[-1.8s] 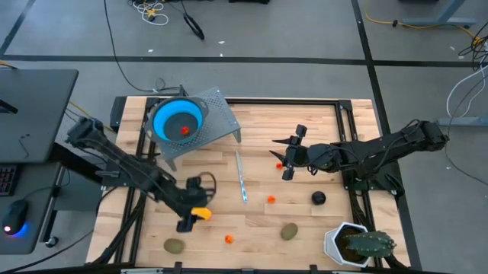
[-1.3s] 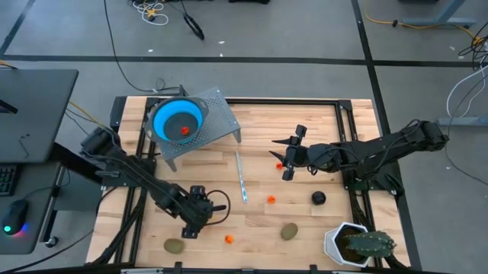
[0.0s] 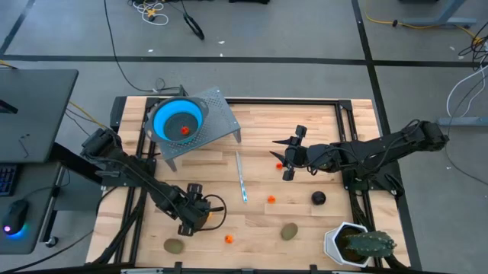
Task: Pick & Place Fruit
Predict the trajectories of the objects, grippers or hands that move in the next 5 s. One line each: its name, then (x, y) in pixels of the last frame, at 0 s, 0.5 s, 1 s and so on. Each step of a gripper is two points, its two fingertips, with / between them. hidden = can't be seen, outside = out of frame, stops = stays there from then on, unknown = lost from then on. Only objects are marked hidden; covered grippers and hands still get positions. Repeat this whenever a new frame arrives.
yellow mango: (197, 209) (206, 170) (194, 132) (185, 119) hidden hidden (181, 127) stops
red strawberry: (185, 130) (185, 130) hidden hidden hidden hidden (178, 116) stops
robot's left gripper: (201, 205)/(199, 218) (205, 162)/(207, 177) (191, 123)/(196, 137) (178, 110)/(188, 126) (198, 133)/(204, 150) (219, 185)/(219, 203) (237, 223)/(235, 239) (233, 231)/(231, 245) (231, 234)/(229, 247) (232, 232)/(229, 245) (232, 236)/(230, 244)
robot's right gripper: (270, 151)/(273, 142) (270, 151)/(273, 142) (270, 151)/(273, 142) (270, 151)/(273, 142) (270, 151)/(273, 142) (272, 151)/(274, 141) (271, 158)/(274, 148) (272, 180)/(272, 171) (274, 185)/(275, 176) stops

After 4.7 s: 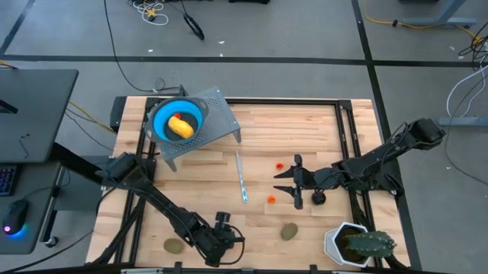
small orange fruit: hidden hidden hidden hidden hidden (209, 147) hidden hidden (189, 123) (190, 120) (191, 119)
robot's left gripper: (232, 237)/(230, 247) (232, 237)/(230, 244) (231, 235)/(229, 246) (231, 234)/(228, 246) (227, 230)/(225, 236) (218, 164)/(220, 171) (196, 116)/(200, 123) (181, 102)/(187, 107) (190, 109)/(198, 119) (199, 168)/(199, 180) (195, 211)/(192, 224)

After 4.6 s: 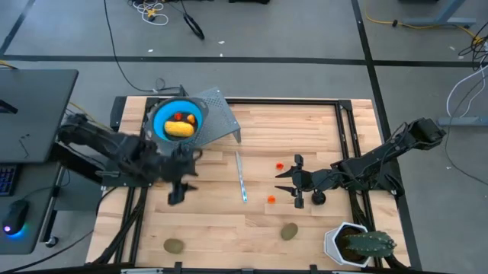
robot's left gripper: (198, 177)/(198, 189) (191, 219)/(188, 232) (182, 234)/(178, 251) (177, 235)/(173, 255) (177, 238)/(172, 257) (176, 238)/(170, 256) (179, 234)/(174, 252) (176, 237)/(173, 248) (191, 227)/(190, 240) (215, 196)/(215, 209) (212, 173)/(211, 185)

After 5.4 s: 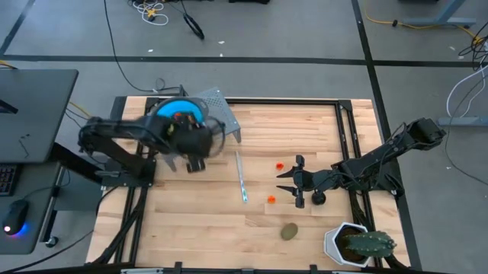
robot's left gripper: (203, 135)/(206, 148) (179, 106)/(186, 116) (184, 100)/(192, 112) (186, 96)/(197, 111) (212, 113)/(218, 130) (227, 159)/(228, 177) (227, 163)/(227, 182) stops
robot's right gripper: (276, 186)/(277, 177) (276, 186)/(277, 177) (276, 185)/(276, 176) (275, 184)/(276, 175) (274, 178)/(276, 170) (277, 166)/(281, 160) (277, 163)/(282, 155) (276, 166)/(281, 157) (277, 168)/(282, 159) (278, 170)/(282, 162) (279, 171)/(282, 163)

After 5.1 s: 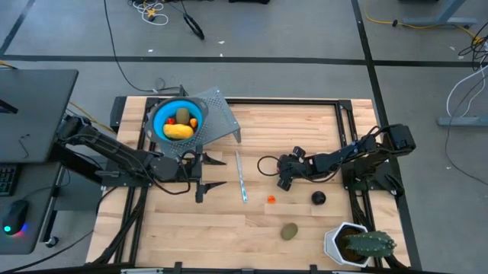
small red-orange fruit: hidden hidden (261, 169) (255, 169) (251, 170) (248, 170) (246, 171) (244, 172) stops
robot's left gripper: (226, 165)/(226, 182) (226, 164)/(226, 182) (227, 166)/(227, 183) (237, 164)/(240, 178) (241, 165)/(244, 179) (242, 169)/(245, 182) (243, 168)/(245, 182) (243, 170)/(245, 182) stops
robot's right gripper: (279, 170)/(282, 162) (277, 167)/(281, 160) (264, 171)/(267, 166) (252, 176)/(252, 169) (251, 174)/(251, 167) (249, 174)/(249, 166) (242, 177)/(241, 170) (242, 177)/(241, 170) (239, 180)/(238, 172) stops

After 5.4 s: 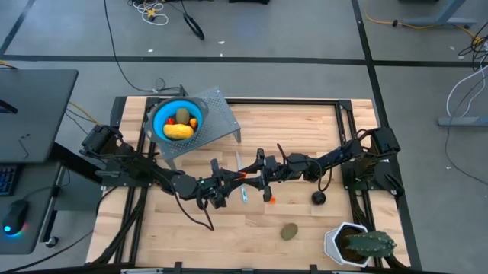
small red-orange fruit: (242, 175) (241, 177) (238, 170) (196, 114) hidden hidden (193, 126) stops
small orange fruit: (271, 199) (271, 199) (271, 199) (271, 199) (271, 199) (271, 199) (271, 199) (271, 199) (270, 196) (266, 188) (263, 183)
robot's left gripper: (244, 175)/(244, 180) (242, 176)/(243, 182) (240, 166)/(242, 174) (197, 110)/(203, 116) (186, 112)/(195, 118) (220, 139)/(224, 152) (241, 163)/(243, 176) (242, 165)/(243, 178) (242, 165)/(243, 178) (242, 167)/(242, 180) (243, 175)/(242, 187)
robot's right gripper: (239, 182)/(238, 174) (239, 184)/(238, 174) (260, 175)/(259, 164) (268, 175)/(267, 164) (268, 175)/(267, 164) (270, 181)/(269, 171) (270, 200)/(268, 190) (269, 205)/(268, 192) (270, 204)/(269, 192) (269, 201)/(269, 194) (256, 183)/(257, 177)

